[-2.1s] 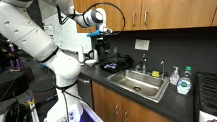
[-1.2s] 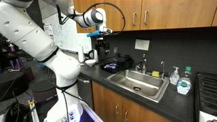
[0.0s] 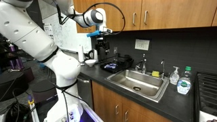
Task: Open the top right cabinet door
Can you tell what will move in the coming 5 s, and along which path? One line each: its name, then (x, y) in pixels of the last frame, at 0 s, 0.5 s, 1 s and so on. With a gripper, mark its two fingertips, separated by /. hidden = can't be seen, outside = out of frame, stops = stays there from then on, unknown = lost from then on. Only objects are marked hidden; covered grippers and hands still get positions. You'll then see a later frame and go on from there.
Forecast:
gripper: (106, 55)/(99, 55) (106, 55)/(99, 55) (106, 54)/(99, 54) (107, 49)/(100, 47) (110, 42)/(102, 41) (108, 40)/(100, 39) (108, 40)/(100, 39) (111, 34)/(103, 33) (123, 25)/(114, 25) (132, 20)/(122, 21) (136, 21)/(127, 22)

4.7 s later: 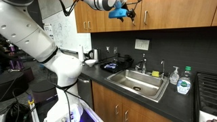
gripper: (133, 21)/(123, 22) (137, 20)/(127, 21) (137, 18)/(128, 20) (136, 17)/(127, 19) (141, 21)/(131, 22) (142, 16)/(132, 17) (145, 13)/(135, 14) (148, 13)/(137, 15) (148, 13)/(138, 15) (150, 15)/(140, 17) (150, 15)/(142, 17)

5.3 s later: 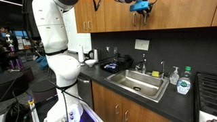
gripper: (148, 16)/(144, 16) (147, 16)/(146, 16) (147, 16)/(145, 16) (146, 16)/(145, 16) (145, 15)/(144, 15) (145, 14)/(144, 15) (145, 14)/(143, 14) (145, 13)/(144, 13) (146, 12)/(144, 12) (148, 10)/(146, 10) (151, 8)/(149, 8)

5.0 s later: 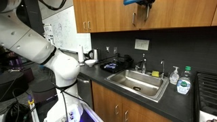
wooden cabinet door with metal handle: (177, 14) (177, 14) (178, 14) (179, 14) (180, 13) (182, 13) (183, 13) (186, 13) (190, 13) (194, 13) (197, 12)
gripper: (151, 8)/(149, 8) (154, 7)/(152, 7) (157, 5)/(155, 6) (162, 4)/(159, 4) (169, 1)/(166, 2) (172, 0)/(169, 1) outside outside outside outside outside

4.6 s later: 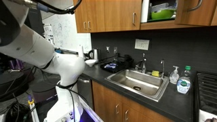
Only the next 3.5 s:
wooden cabinet door with metal handle: (195, 13) (197, 12) (200, 12) (197, 12) (193, 12) (191, 12) (188, 12) (184, 12)
gripper: outside outside outside outside (213, 2)/outside (215, 4)/outside (205, 5)/(180, 0) (187, 8)/(166, 3)

